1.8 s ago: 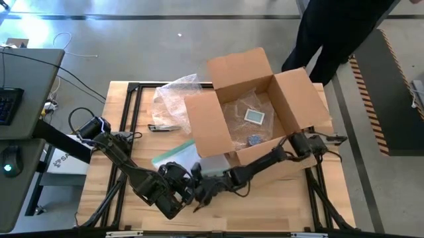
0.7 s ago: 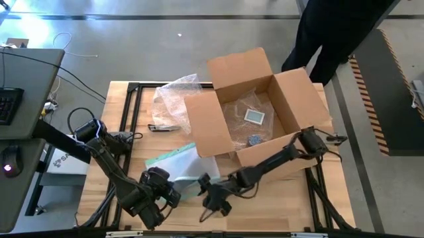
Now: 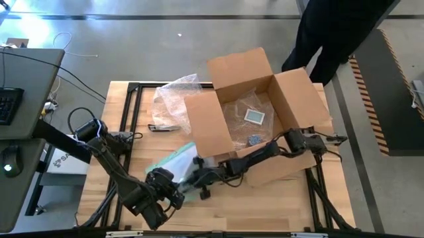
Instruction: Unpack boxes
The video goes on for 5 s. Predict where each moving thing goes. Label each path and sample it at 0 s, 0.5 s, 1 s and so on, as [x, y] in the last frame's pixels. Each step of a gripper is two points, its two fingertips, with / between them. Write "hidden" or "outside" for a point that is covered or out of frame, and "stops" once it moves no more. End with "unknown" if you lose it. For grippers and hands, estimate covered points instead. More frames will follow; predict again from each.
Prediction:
mesh pouch with teal trim: [182, 173] [183, 171] [185, 170] [187, 168] [189, 163] [190, 158] stops
small round blue item: [254, 140] [254, 140] [254, 140] [254, 140] [254, 140] [255, 141] [256, 142] [258, 143] [260, 138] [259, 131] [256, 129]
robot's left gripper: [179, 184]/[179, 184] [176, 185]/[176, 185] [179, 183]/[179, 183] [185, 176]/[185, 176] [185, 164]/[185, 164] [185, 158]/[185, 158] [185, 158]/[185, 158] [185, 158]/[185, 158] [185, 159]/[185, 159] [184, 164]/[184, 164] [185, 165]/[185, 165]
robot's right gripper: [187, 181]/[187, 181] [194, 194]/[194, 194] [249, 135]/[249, 135] [260, 128]/[263, 117] [252, 121]/[256, 109] [250, 123]/[251, 112] [253, 120]/[254, 108] [256, 128]/[258, 117] [257, 117]/[258, 115] [254, 117]/[256, 112] [249, 123]/[251, 117]

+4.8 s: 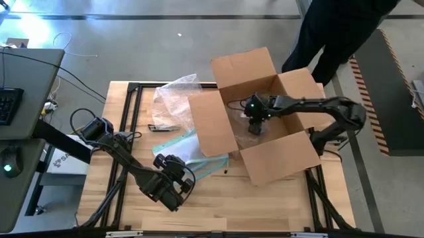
open cardboard box: [260, 117] [260, 117] [260, 117] [260, 117] [246, 133] [248, 125] [251, 118] stops
mesh pouch with teal trim: [191, 157] [191, 157] [191, 157] [190, 160] [182, 168] [181, 169] [181, 168] [180, 169] [179, 169] stops
small white digital display: [250, 115] [250, 116] hidden hidden [215, 181] [217, 174] hidden hidden hidden hidden hidden
small round blue item: [256, 129] [256, 128] hidden hidden [252, 157] [252, 150] [252, 146] [252, 144] stops
clear bubble wrap sheet: [249, 120] [249, 120] [250, 120] [249, 118] [241, 134] [244, 128] [247, 123] stops
robot's left gripper: [185, 165]/[185, 165] [185, 166]/[185, 166] [185, 166]/[185, 166] [183, 170]/[183, 170] [181, 174]/[181, 174] [180, 175]/[180, 175] [179, 178]/[179, 178] [179, 183]/[179, 183] [177, 186]/[177, 186] [170, 184]/[170, 184] [171, 186]/[171, 186]
robot's right gripper: [249, 122]/[251, 117] [251, 121]/[252, 115] [254, 121]/[254, 119] [252, 121]/[252, 119] [230, 176]/[229, 174] [211, 184]/[210, 181] [218, 180]/[217, 178] [189, 182]/[189, 181] [169, 188]/[168, 184] [180, 199]/[174, 188] [188, 195]/[187, 193]

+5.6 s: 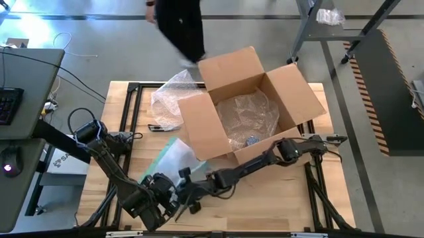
mesh pouch with teal trim: [175, 170] [174, 169] [174, 168] [172, 168] [168, 171] [167, 175] [167, 175] [167, 175] [167, 175] [171, 178] [178, 180]
small white digital display: hidden hidden hidden hidden hidden [172, 186] [172, 186] [172, 186] [172, 186] [176, 190] [183, 191]
robot's left gripper: [173, 192]/[173, 192] [174, 189]/[174, 189] [173, 191]/[173, 191] [174, 191]/[174, 191] [162, 193]/[162, 193] [151, 194]/[151, 194] [155, 194]/[155, 194] [156, 194]/[156, 194] [156, 195]/[156, 195] [155, 191]/[155, 191] [159, 188]/[159, 188]
robot's right gripper: [175, 193]/[175, 193] [176, 192]/[176, 192] [177, 191]/[177, 190] [165, 183]/[165, 183] [168, 192]/[168, 192] [201, 178]/[200, 176] [192, 174]/[192, 173] [197, 169]/[195, 160] [193, 168]/[193, 160] [192, 166]/[192, 166] [193, 166]/[193, 166]

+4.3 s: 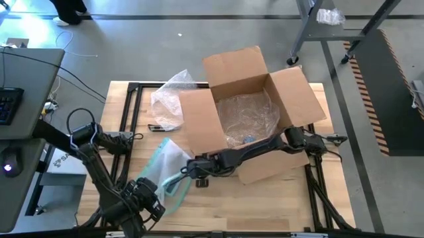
open cardboard box: [252, 115] [252, 115] [252, 115] [252, 115] [252, 115] [252, 115] [252, 126] [249, 126] [245, 123] [245, 123] [249, 129]
mesh pouch with teal trim: [166, 175] [179, 182] [178, 176] [177, 169] [175, 160] [191, 168] [187, 168] [184, 166] [183, 163] stops
small white digital display: [172, 186] [182, 194] [185, 186] [187, 177] [188, 166] [204, 167] [200, 171] hidden hidden hidden hidden
small round blue item: [249, 141] [249, 141] hidden hidden hidden [249, 141] [251, 152] [249, 150] [245, 144] [245, 145] [249, 152]
clear bubble wrap sheet: [248, 119] [248, 119] [248, 119] [248, 119] [248, 119] [248, 119] [247, 131] [243, 130] [239, 125] [239, 125] [243, 132]
robot's left gripper: [157, 196]/[157, 196] [158, 186]/[158, 186] [167, 195]/[167, 195] [173, 190]/[173, 190] [183, 158]/[183, 158] [196, 170]/[196, 170] [185, 165]/[185, 165] [181, 157]/[181, 157] [182, 152]/[182, 152] stops
robot's right gripper: [193, 165]/[193, 164] [188, 166]/[188, 166] [194, 165]/[194, 165] [195, 174]/[193, 164] [222, 144]/[219, 132] [251, 120]/[253, 110] [242, 148]/[240, 138] [252, 145]/[250, 137] [254, 148]/[251, 140] [246, 134]/[243, 125] [247, 152]/[241, 145]

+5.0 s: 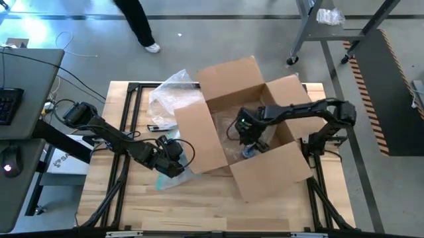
open cardboard box: [249, 129] [243, 118] [245, 120] [242, 119] [243, 123] [243, 127] [243, 131] [240, 136] [239, 139] [241, 138] [243, 138]
small round blue item: [249, 152] [237, 138] [241, 142] [233, 141] [236, 147] [238, 153] [239, 158] [238, 164] [237, 169] stops
clear bubble wrap sheet: [243, 132] [237, 122] [240, 124] [237, 122] [237, 127] [238, 131] [239, 135] [237, 138] [236, 141] [238, 143] [239, 144]
robot's right gripper: [247, 152]/[241, 145] [234, 134]/[232, 125] [240, 143]/[236, 136] [232, 139]/[231, 136] [233, 115]/[233, 115] [236, 142]/[232, 134] [238, 161]/[229, 153] [239, 173]/[231, 169] [233, 173]/[232, 173] [226, 147]/[226, 147] [235, 158]/[231, 155]

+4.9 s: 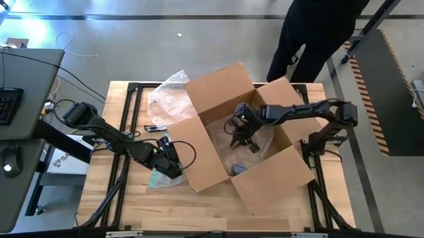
open cardboard box: [242, 138] [244, 139] [246, 146] [246, 148] [247, 149] [248, 148] [251, 141] [253, 134] stops
small round blue item: [239, 169] [241, 171] [243, 180] [241, 169] [239, 167] [238, 169] hidden hidden [240, 148] stops
clear bubble wrap sheet: [239, 144] [240, 145] [242, 151] [242, 153] [240, 147] [238, 140] [239, 131] [241, 123] [241, 123] [243, 123] [245, 123]
robot's right gripper: [231, 149]/[230, 148] [245, 167]/[233, 159] [246, 180]/[235, 174] [240, 184]/[233, 178] [238, 149]/[236, 142] [246, 164]/[239, 157] [244, 181]/[239, 177] [244, 156]/[241, 151] [243, 151]/[240, 140] [240, 154]/[240, 143] [239, 150]/[239, 144]

